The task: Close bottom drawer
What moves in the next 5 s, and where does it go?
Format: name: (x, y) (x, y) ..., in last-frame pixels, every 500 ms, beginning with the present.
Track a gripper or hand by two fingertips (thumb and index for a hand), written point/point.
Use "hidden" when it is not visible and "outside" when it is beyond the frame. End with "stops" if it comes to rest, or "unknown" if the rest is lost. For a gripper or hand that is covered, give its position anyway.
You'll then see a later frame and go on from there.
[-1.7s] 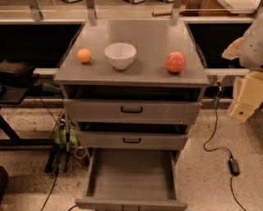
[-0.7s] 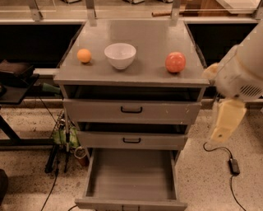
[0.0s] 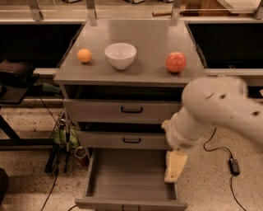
gray drawer with black handle: (131, 180) (131, 180) (131, 180) (131, 180) (131, 180) (131, 180) (131, 180) (131, 180) (131, 178) (131, 176) (131, 173)

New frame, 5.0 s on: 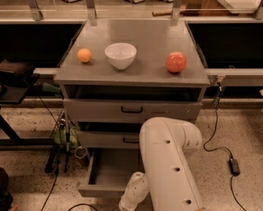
gray drawer with black handle: (131, 173) (131, 170) (131, 167) stops
black VR controller: (2, 202) (2, 197) (2, 193) hidden hidden (1, 206) (10, 199) (20, 193) (26, 191) (31, 187) (36, 178)
robot gripper with yellow fingers: outside outside (97, 205)/(96, 202) (96, 203)/(95, 200) (103, 201)/(101, 197) (106, 202)/(104, 198) (101, 203)/(100, 199) (99, 200)/(97, 197) (101, 194)/(99, 191) (103, 190)/(101, 187) (105, 188)/(102, 186)
human hand: (5, 209)/(18, 204) (4, 205)/(17, 199) (3, 202)/(17, 195) outside outside outside outside (21, 201)/(35, 196) (27, 199)/(42, 194) (33, 195)/(49, 189) (37, 185)/(54, 178)

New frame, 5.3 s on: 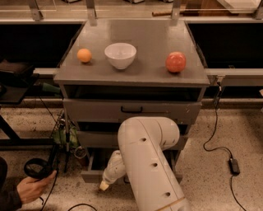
gray drawer with black handle: (131, 165) (132, 161) (132, 159) stops
black VR controller: (38, 172) (38, 167) (35, 168) (31, 178) (25, 189) (27, 190) (37, 182) (42, 176) (44, 171) (45, 166) (41, 173)
robot gripper with yellow fingers: (102, 190)/(100, 188) (99, 191)/(98, 188) (97, 184)/(95, 181) (95, 182)/(94, 179) (95, 183)/(93, 180) (98, 189)/(96, 186) (97, 193)/(96, 190) (95, 193)/(94, 190) (95, 189)/(93, 186) (94, 185)/(93, 182) (94, 183)/(93, 180)
human hand: (39, 178)/(56, 171) (39, 174)/(56, 166) (37, 175)/(53, 167) (32, 186)/(48, 178) (25, 198)/(42, 192) (27, 198)/(44, 191) (39, 189)/(52, 184) (43, 182)/(56, 177) (44, 177)/(58, 171) (46, 173)/(60, 165) (42, 180)/(57, 172)

